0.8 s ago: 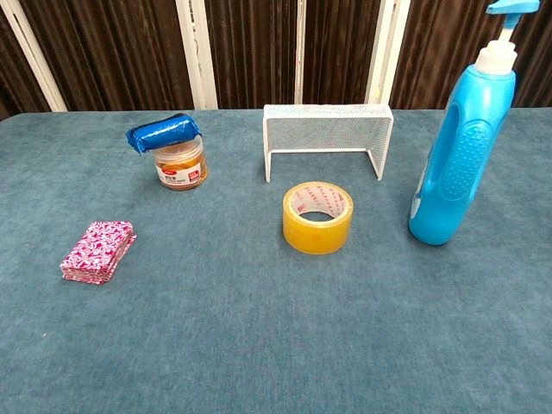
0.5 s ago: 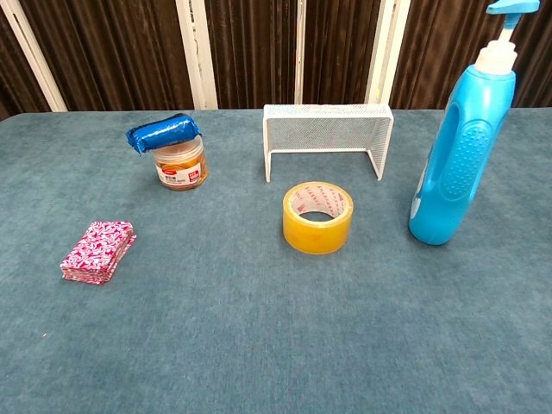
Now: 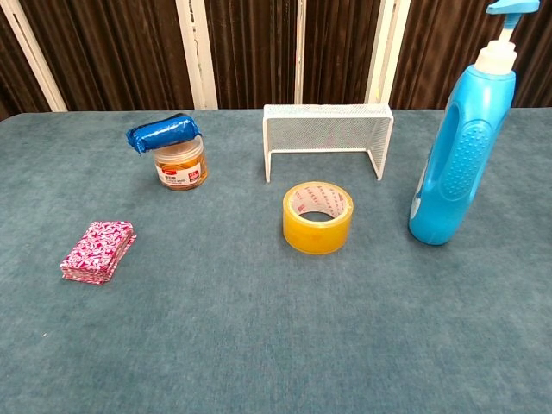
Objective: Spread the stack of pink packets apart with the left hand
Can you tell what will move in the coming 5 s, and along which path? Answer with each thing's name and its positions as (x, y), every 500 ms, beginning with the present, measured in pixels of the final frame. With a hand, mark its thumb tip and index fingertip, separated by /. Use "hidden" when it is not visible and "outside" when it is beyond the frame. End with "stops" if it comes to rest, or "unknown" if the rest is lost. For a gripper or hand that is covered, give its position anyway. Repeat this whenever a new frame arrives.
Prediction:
pile of pink patterned packets: (98, 248) (98, 248) (98, 248) (110, 242) (125, 229) (158, 248) (157, 258) (160, 267) (161, 262) (158, 250) (82, 260)
pile of pink patterned packets: (99, 254) (99, 254) (99, 254) (111, 247) (126, 234) (159, 253) (160, 267) (160, 270) stops
left robot hand: outside (0, 241)/(42, 180) (55, 271)/(103, 205) (88, 271)/(130, 213) (106, 262)/(148, 200) (138, 280)/(182, 219) (133, 292)/(177, 230) (130, 298)/(175, 238) (133, 290)/(176, 233) (130, 278)/(173, 221) (47, 290)/(106, 226)

